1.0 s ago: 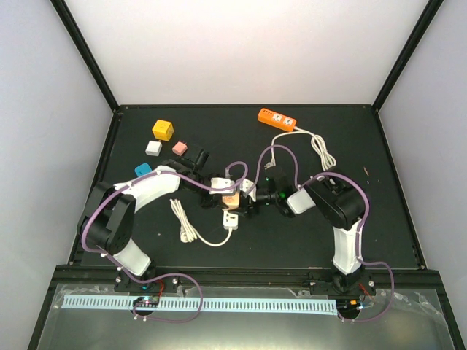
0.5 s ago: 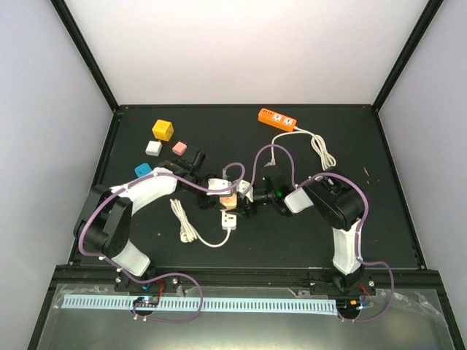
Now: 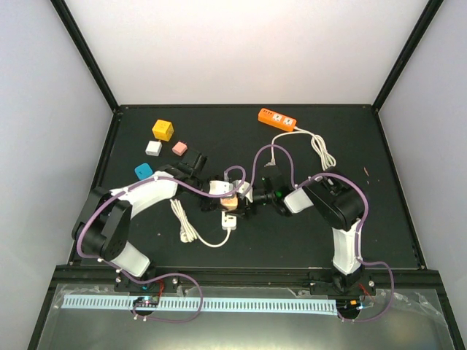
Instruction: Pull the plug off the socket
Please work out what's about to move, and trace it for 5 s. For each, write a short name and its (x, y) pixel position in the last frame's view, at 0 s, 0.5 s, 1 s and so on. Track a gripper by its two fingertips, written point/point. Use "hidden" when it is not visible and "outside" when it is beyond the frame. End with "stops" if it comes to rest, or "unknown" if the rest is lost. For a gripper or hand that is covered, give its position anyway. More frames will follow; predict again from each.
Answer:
beige cube plug: (229, 201) (229, 202) (227, 202) (223, 202) (223, 202) (208, 193) (184, 174) (176, 170) stops
robot's left gripper: (229, 192)/(227, 210) (228, 192)/(227, 208) (227, 192)/(226, 208) (223, 192)/(222, 208) (223, 191)/(222, 207) (205, 183)/(206, 200) (182, 164)/(183, 181) (167, 160)/(164, 176) (170, 161)/(165, 175) (175, 153)/(170, 172) (177, 141)/(177, 167)

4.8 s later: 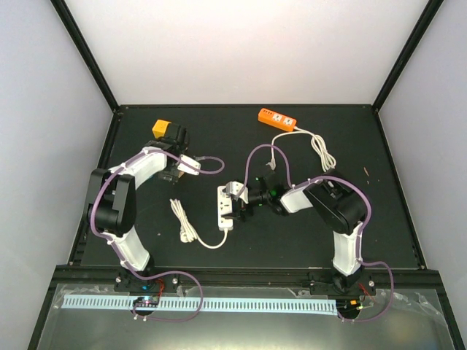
white power strip with cord: (225, 208) (226, 208) (226, 209) hidden (260, 202) (285, 193) (318, 183) (344, 187) (345, 187) (346, 184) (347, 180)
robot's left gripper: (177, 152)/(171, 175) (171, 131)/(181, 158) (165, 139)/(184, 162) (163, 143)/(183, 164) (165, 145)/(185, 166) stops
robot's right gripper: (223, 216)/(223, 192) (227, 215)/(227, 191) (218, 225)/(217, 201) (213, 232)/(210, 209) (235, 226)/(233, 204) (272, 204)/(274, 183) (296, 195)/(304, 178) (323, 194)/(334, 181) (296, 193)/(304, 174) (273, 232)/(273, 214) (275, 217)/(278, 201)

